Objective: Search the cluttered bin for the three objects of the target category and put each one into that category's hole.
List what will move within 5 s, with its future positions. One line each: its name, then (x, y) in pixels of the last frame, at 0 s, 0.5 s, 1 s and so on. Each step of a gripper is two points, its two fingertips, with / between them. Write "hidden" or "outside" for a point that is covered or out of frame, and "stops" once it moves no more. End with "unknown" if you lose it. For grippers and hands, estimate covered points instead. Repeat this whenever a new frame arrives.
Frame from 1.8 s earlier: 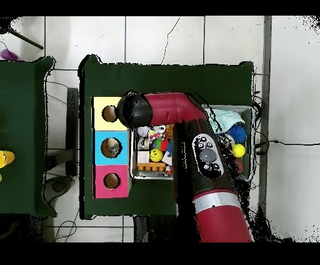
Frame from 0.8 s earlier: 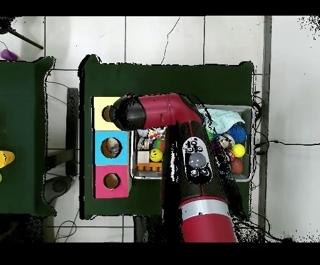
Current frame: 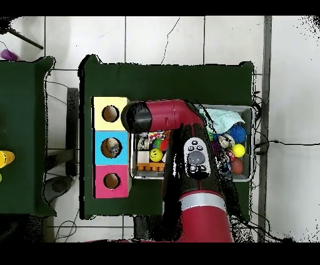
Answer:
gripper: (148, 108)/(157, 113) (145, 111)/(154, 116) (143, 111)/(151, 116) (138, 111)/(147, 115) (137, 108)/(146, 112) (138, 104)/(147, 109) (139, 103)/(148, 108) (149, 103)/(157, 108) (152, 102)/(161, 108) (150, 104)/(158, 110) (142, 104)/(150, 109)

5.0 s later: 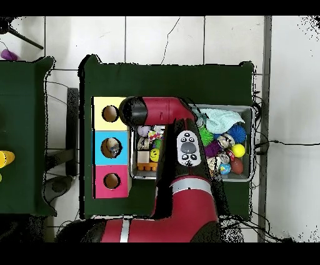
gripper: (142, 104)/(150, 109) (140, 101)/(149, 106) (144, 102)/(153, 108) (144, 107)/(152, 112) (139, 110)/(147, 115) stops

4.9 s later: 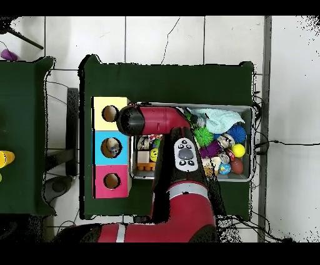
crushed blue and silver can: hidden hidden hidden hidden hidden hidden hidden hidden hidden (129, 79) (123, 75)
gripper: (138, 109)/(146, 114) (145, 108)/(153, 113) (148, 108)/(151, 111) (150, 109)/(151, 109) (151, 108)/(151, 108) (151, 107)/(151, 107) (154, 99)/(154, 99) (156, 93)/(156, 93) (149, 91)/(149, 91) (139, 98)/(139, 98) (138, 105)/(138, 105)

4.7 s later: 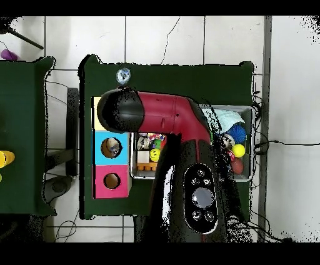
gripper: (139, 99)/(139, 99) (138, 105)/(138, 105) (156, 110)/(156, 110) (165, 111)/(165, 111) (164, 106)/(164, 106) (163, 109)/(163, 109) (165, 112)/(165, 112) (168, 112)/(168, 112) (176, 112)/(176, 112) (174, 118)/(174, 118) (169, 117)/(169, 117)

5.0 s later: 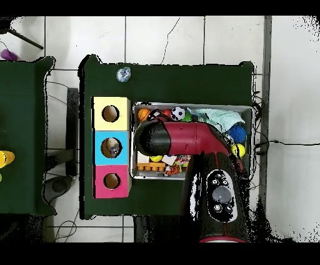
gripper: (168, 117)/(168, 117) (165, 119)/(165, 119) (162, 126)/(162, 126) (160, 124)/(160, 124) (162, 114)/(162, 114) (162, 105)/(162, 105) (158, 108)/(158, 108) (150, 100)/(150, 100) (157, 81)/(157, 81) (162, 65)/(162, 65) (161, 61)/(161, 61)

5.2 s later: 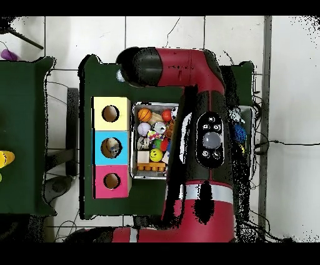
gripper: (161, 62)/(161, 62) (157, 56)/(157, 56) (156, 53)/(156, 53) (156, 55)/(156, 55) (155, 58)/(155, 58) stops

